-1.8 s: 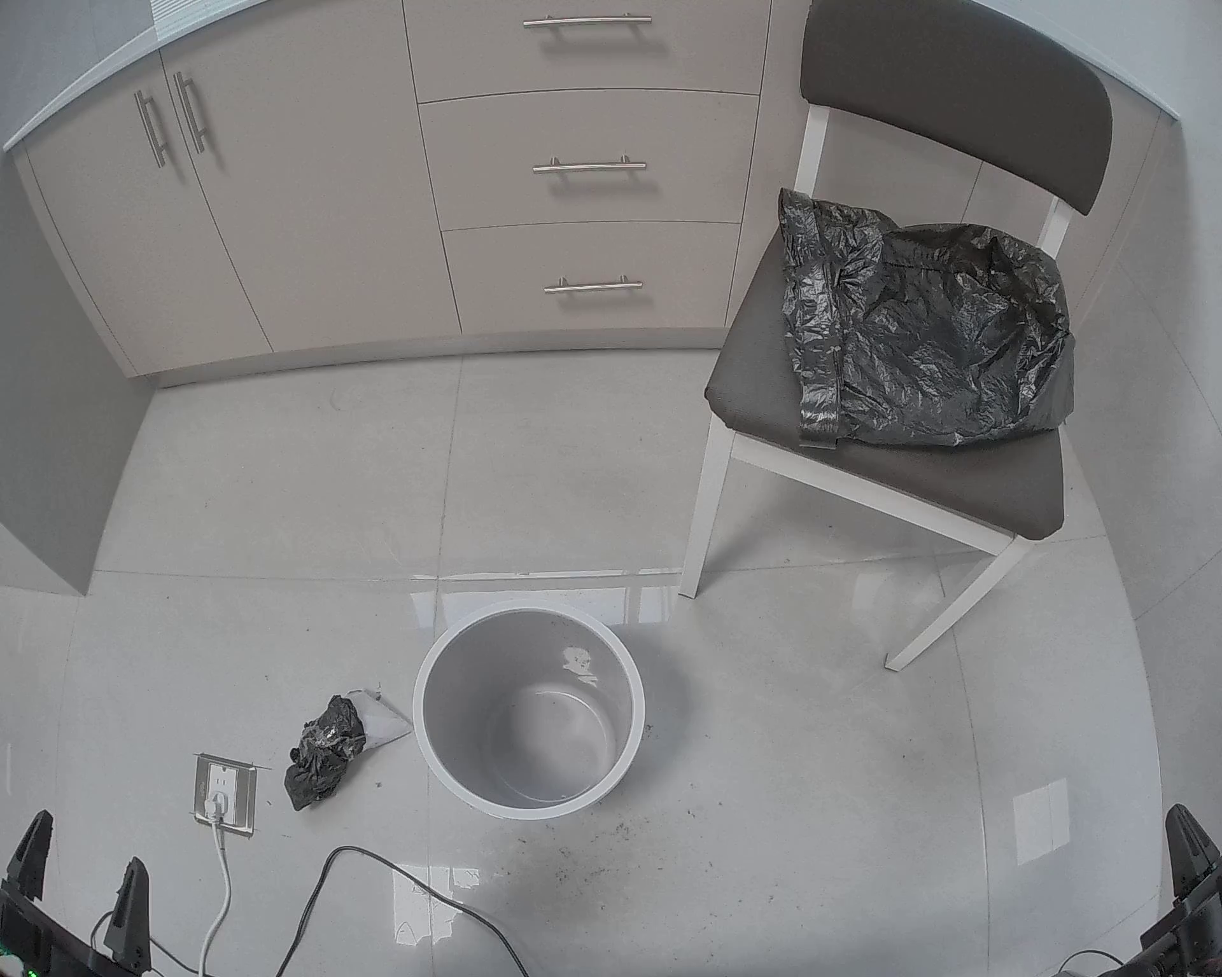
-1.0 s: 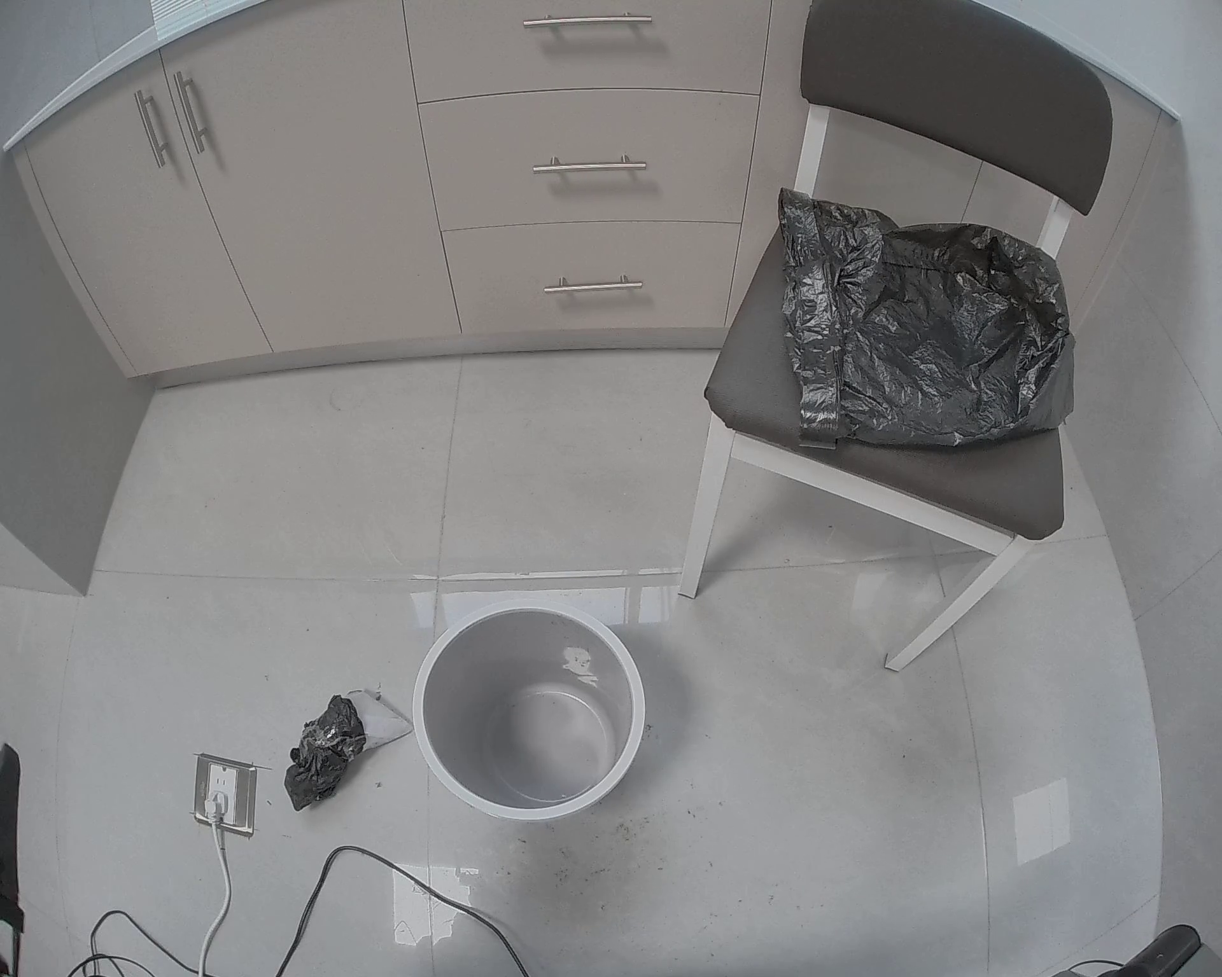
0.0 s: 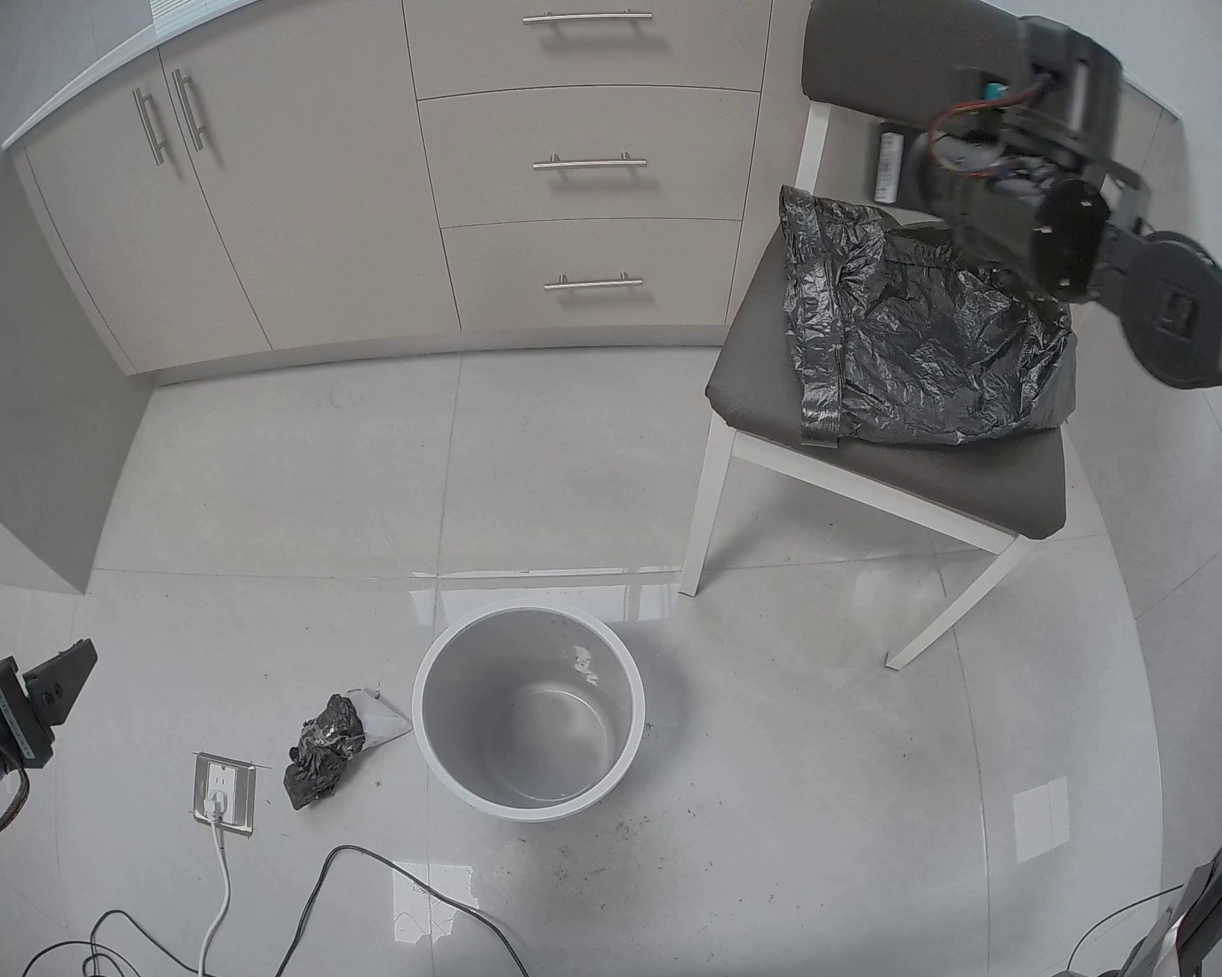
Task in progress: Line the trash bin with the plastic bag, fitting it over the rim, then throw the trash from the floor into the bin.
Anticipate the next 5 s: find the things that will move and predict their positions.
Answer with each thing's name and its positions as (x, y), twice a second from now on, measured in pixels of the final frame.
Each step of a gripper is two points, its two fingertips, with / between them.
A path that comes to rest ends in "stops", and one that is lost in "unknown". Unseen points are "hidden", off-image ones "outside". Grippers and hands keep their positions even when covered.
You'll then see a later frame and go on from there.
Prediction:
robot's left gripper: (17, 666)/(91, 649) (49, 692)/(131, 679) (55, 692)/(138, 680) (64, 691)/(148, 680) (74, 701)/(160, 693) (79, 693)/(165, 683) (82, 689)/(169, 679) (84, 690)/(171, 680) (86, 689)/(174, 680) (97, 682)/(184, 674) (138, 639)/(217, 630)
robot's right gripper: (892, 149)/(897, 150) (763, 288)/(768, 287) (712, 334)/(802, 317) (736, 338)/(849, 319) (771, 367)/(880, 347) (811, 382)/(918, 362) (829, 380)/(934, 362) (826, 390)/(922, 372) (879, 383)/(883, 383) (918, 368)/(923, 369) (888, 411)/(891, 414)

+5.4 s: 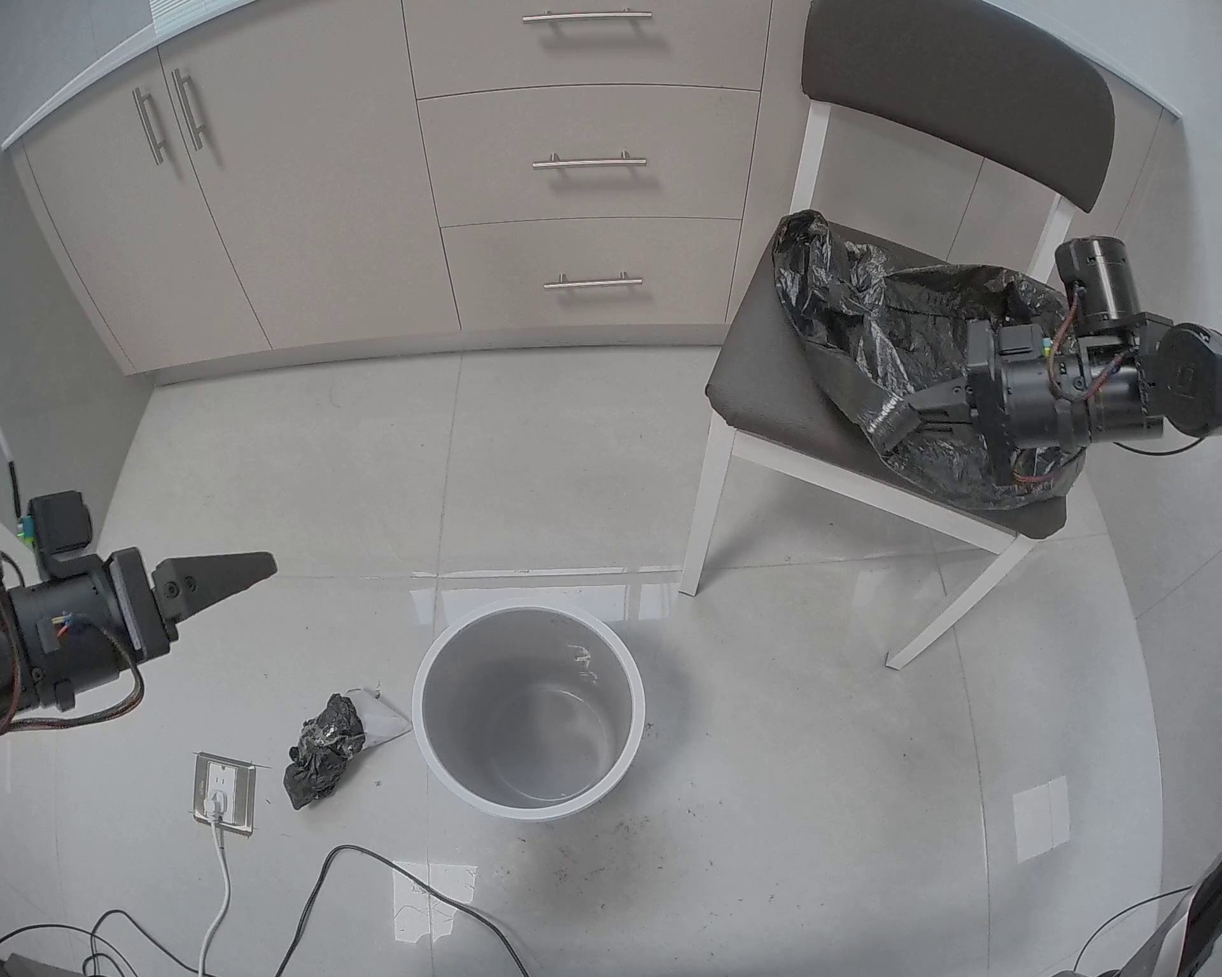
black plastic bag: (932, 366) (931, 445) (898, 571) (880, 715) (853, 772) (827, 771) (838, 769) (847, 759) (844, 741) (771, 708) (652, 657)
robot's left gripper: (209, 600)/(270, 566) (316, 567)/(367, 486) (427, 522)/(472, 426) (537, 564)/(590, 477) (593, 666)/(662, 597) (621, 666)/(687, 599) (634, 688)/(704, 622) (640, 693)/(710, 627) (689, 667)/(692, 664) (619, 610)/(622, 606) (533, 583)/(536, 579)
robot's right gripper: (885, 416)/(886, 420) (909, 486)/(909, 490) (869, 585)/(870, 589) (847, 648)/(848, 650) (881, 623)/(880, 625) (871, 647)/(870, 648) (875, 631)/(874, 632) (883, 622)/(882, 623) (882, 604)/(881, 606) (843, 601)/(845, 600) (749, 473)/(754, 474)

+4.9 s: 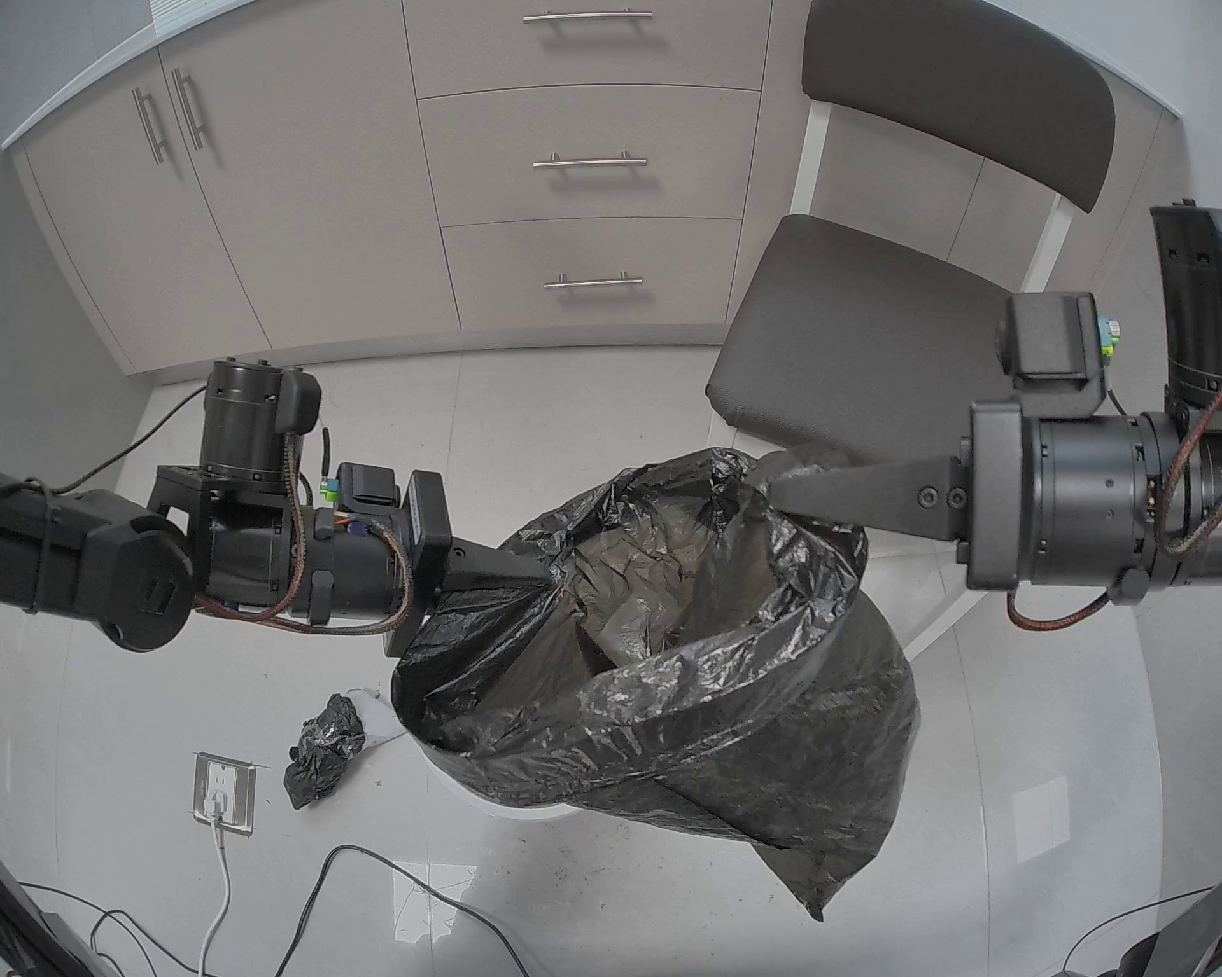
black plastic bag: (672, 658) (575, 651) (490, 650) (417, 663) (400, 638) (418, 626) (458, 624) (445, 628) (472, 632) (475, 638) (483, 641)
robot's left gripper: (544, 584)/(546, 580) (482, 568)/(485, 563) (398, 549)/(399, 544) (328, 547)/(328, 541) (296, 544)/(295, 538) (317, 536)/(317, 531) (356, 531)/(356, 526) (365, 537)/(366, 532) (390, 535)/(391, 531) (378, 546)/(380, 543) (378, 565)/(380, 562)
robot's right gripper: (777, 485)/(781, 486) (629, 450)/(635, 451) (458, 394)/(466, 395) (359, 417)/(368, 417) (385, 399)/(393, 398) (416, 388)/(424, 388) (458, 382)/(465, 382) (439, 423)/(445, 423) (453, 444)/(459, 444) (462, 480)/(467, 479) (501, 508)/(506, 507)

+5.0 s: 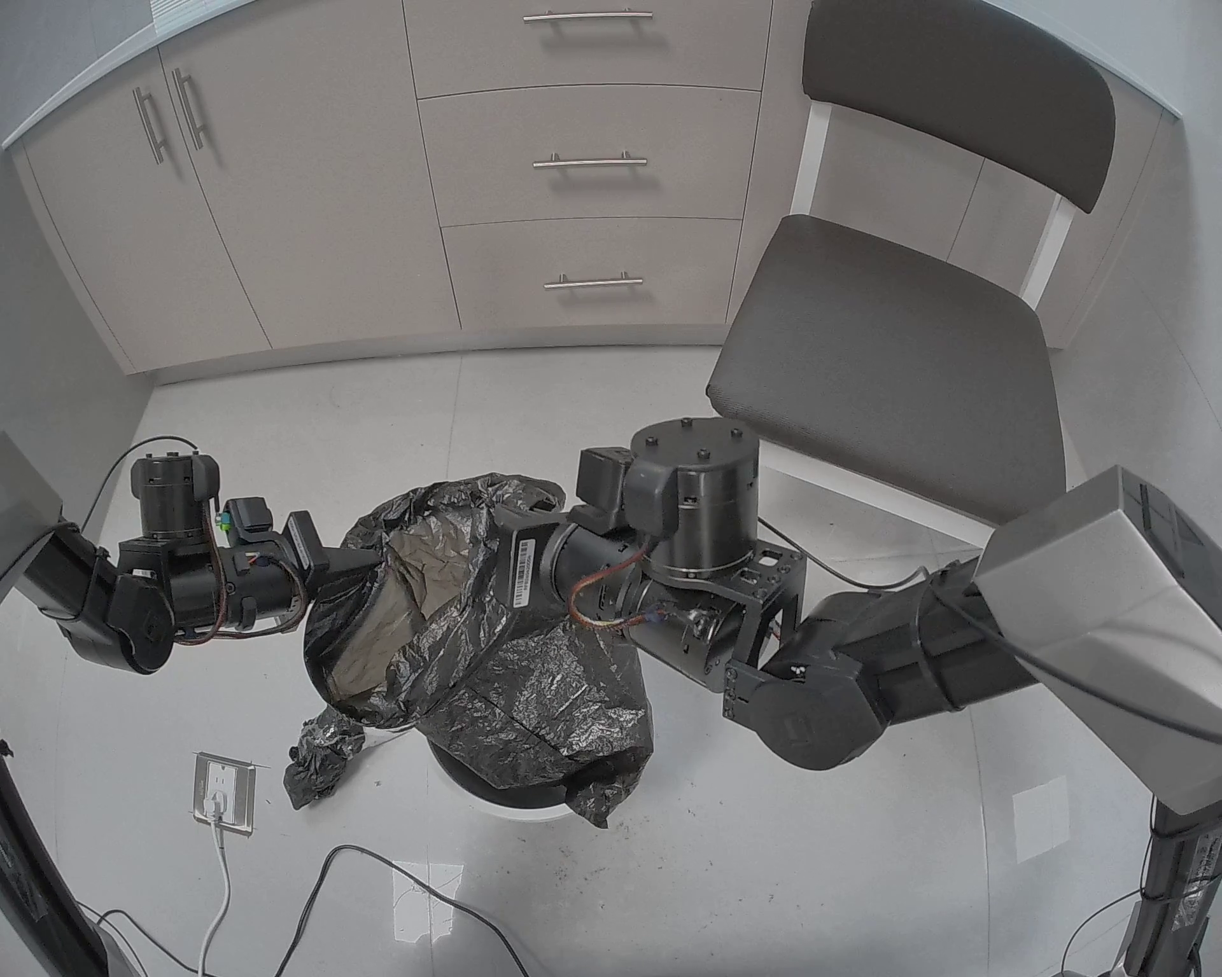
black plastic bag: (483, 641) (497, 651) (513, 660) (525, 670) (533, 687) (525, 712) (519, 725) (521, 735) (517, 737) (520, 725) (519, 722)
robot's left gripper: (378, 565)/(380, 562) (421, 583)/(423, 580) (427, 611)/(430, 609) (428, 625)/(431, 623) (428, 652)/(431, 650) (422, 670)/(425, 669) stops
robot's right gripper: (501, 508)/(506, 507) (561, 578)/(565, 578) (607, 663)/(611, 662) (625, 706)/(629, 705) (646, 744)/(650, 743) (638, 775)/(642, 774) (631, 798)/(635, 797) (629, 819)/(633, 817) (627, 827)/(641, 822) (565, 846)/(658, 809) (507, 855)/(604, 808)

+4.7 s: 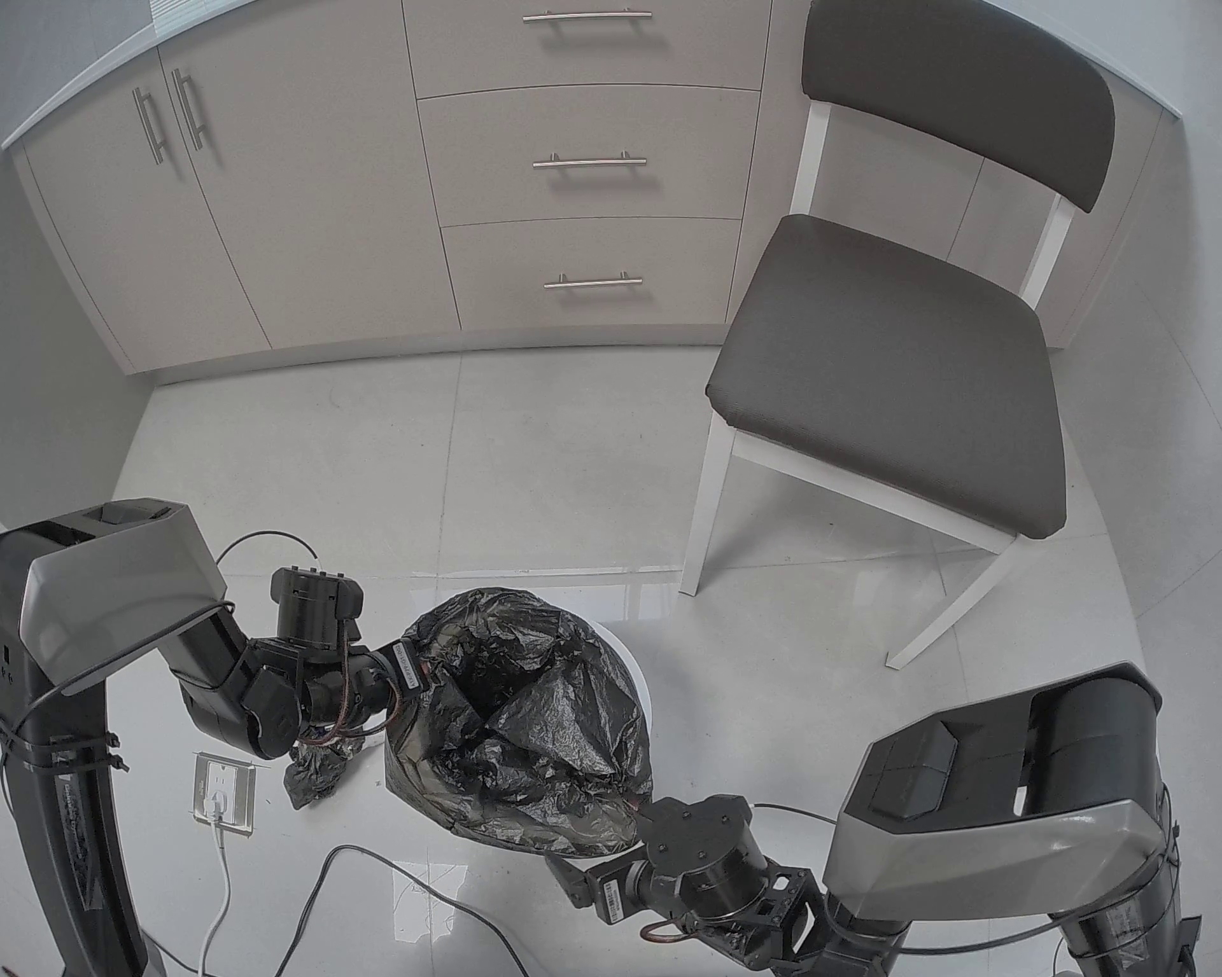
robot's right gripper: (552, 850)/(646, 810) (471, 865)/(569, 813) (410, 846)/(505, 800) (421, 860)/(510, 817) (409, 905)/(495, 860) (391, 935)/(478, 890) (450, 720)/(555, 687) (536, 639)/(634, 619) (579, 635)/(670, 614) (583, 617)/(672, 598) (602, 597)/(690, 582)

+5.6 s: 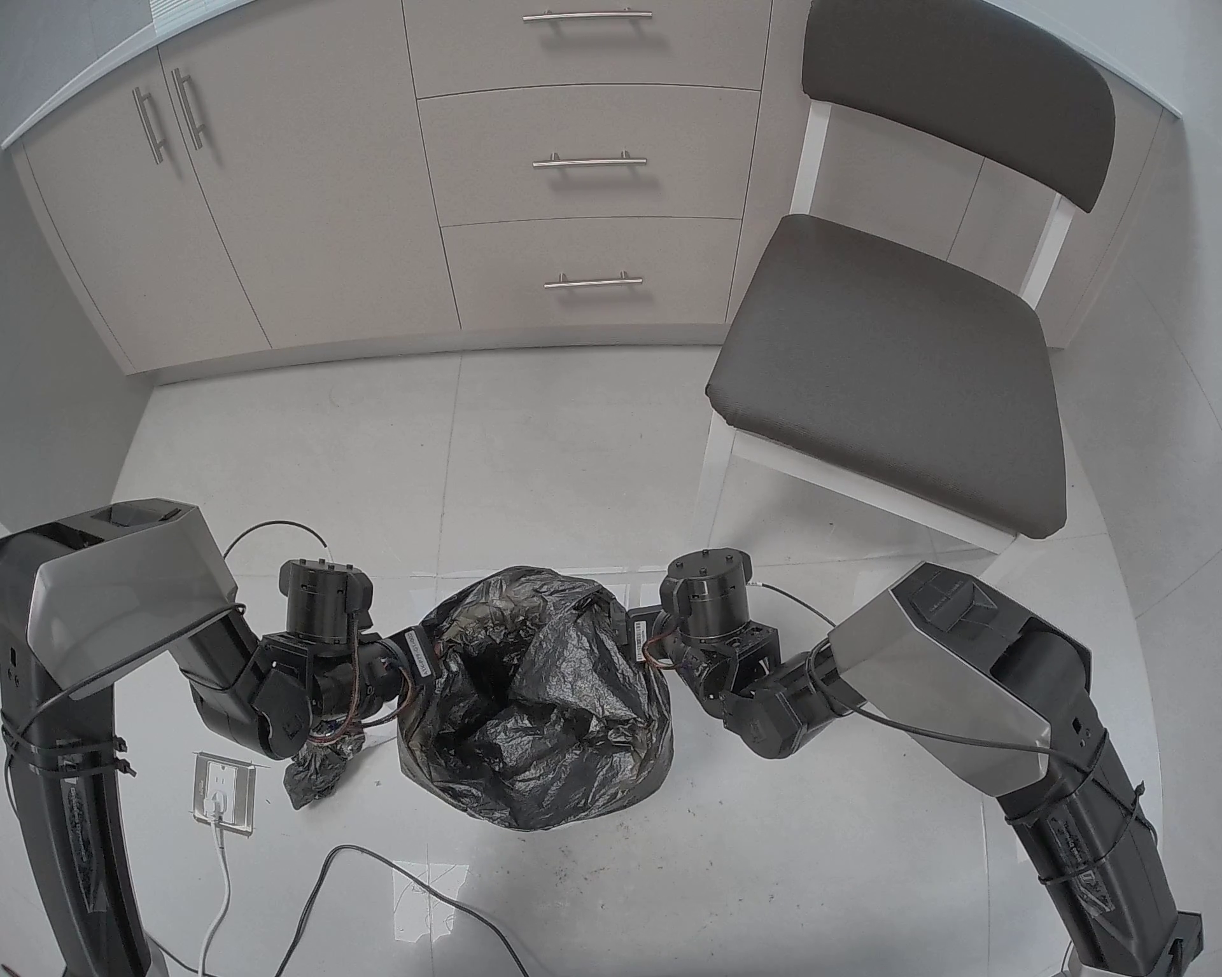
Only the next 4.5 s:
gray trash bin: (537, 710) (539, 710) (542, 710) (541, 714) (539, 718) (539, 722) (543, 735) stops
robot's left gripper: (429, 660)/(432, 659) (429, 661)/(432, 659) (398, 677)/(469, 651) (364, 672)/(437, 648) (350, 683)/(424, 661) (343, 691)/(417, 670) (346, 728)/(420, 711) (357, 711)/(430, 693) (359, 693)/(432, 672) (358, 689)/(431, 667)
robot's right gripper: (618, 602)/(703, 588) (618, 609)/(703, 595) (618, 608)/(703, 595) (618, 609)/(703, 595) (617, 611)/(702, 597) (617, 614)/(701, 600) (618, 618)/(703, 604) (621, 596)/(709, 581) (543, 732)/(642, 686) (460, 865)/(552, 806)

